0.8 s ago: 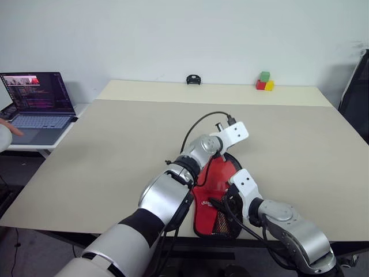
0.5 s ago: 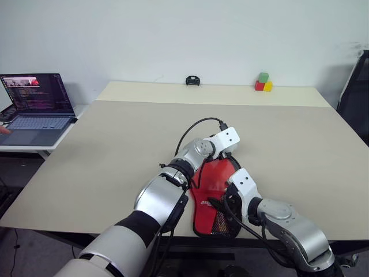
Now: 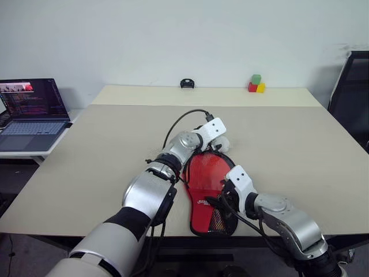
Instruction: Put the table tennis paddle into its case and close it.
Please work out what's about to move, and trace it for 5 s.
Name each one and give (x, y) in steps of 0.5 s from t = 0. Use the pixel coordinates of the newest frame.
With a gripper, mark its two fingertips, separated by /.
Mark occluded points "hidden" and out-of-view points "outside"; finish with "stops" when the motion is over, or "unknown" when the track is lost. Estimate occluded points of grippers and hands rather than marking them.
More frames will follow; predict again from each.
red and black paddle case: (210, 193) (213, 193) (213, 193) (212, 193) (213, 193) (213, 193) (212, 193) (213, 193) (216, 194) (220, 194) (223, 195)
white pom-pom zipper pull: (221, 144) (225, 144) (225, 144) (223, 144) (223, 144) (224, 143) (227, 143) (237, 145) (255, 151) (263, 167) (270, 193)
left gripper: (210, 133)/(222, 146) (188, 125)/(201, 138) (191, 137)/(204, 151) (208, 160)/(216, 178) (208, 160)/(216, 178) (208, 161)/(216, 178) (207, 161)/(216, 178) (210, 160)/(218, 179) (213, 162)/(221, 180) (216, 163)/(225, 180) (220, 163)/(228, 181)
right gripper: (220, 182)/(205, 197) (229, 176)/(214, 190) (230, 160)/(217, 176) (258, 154)/(245, 171) (238, 138)/(224, 149) (224, 131)/(212, 141) (221, 134)/(213, 141) (230, 139)/(224, 143) (246, 145)/(240, 149) (257, 161)/(251, 165) (264, 185)/(258, 190)

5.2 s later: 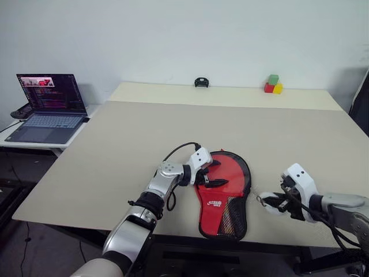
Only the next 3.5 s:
red and black paddle case: (224, 195) (231, 199) (232, 200) (232, 200) (231, 200) (231, 200) (228, 199) (225, 198)
white pom-pom zipper pull: (274, 203) (282, 225) (276, 242) (270, 260) (258, 262) (246, 256) (247, 259) (240, 257)
left gripper: (221, 163)/(229, 181) (229, 165)/(237, 184) (232, 166)/(239, 185) (238, 167)/(244, 187) (240, 168)/(246, 188) (240, 168)/(247, 188) (235, 163)/(243, 182) (228, 157)/(237, 176)
right gripper: (267, 195)/(261, 200) (274, 215)/(269, 221) (269, 231)/(263, 237) (265, 250)/(259, 256) (257, 255)/(250, 263) (261, 253)/(250, 276) (265, 209)/(251, 229) (272, 159)/(257, 172)

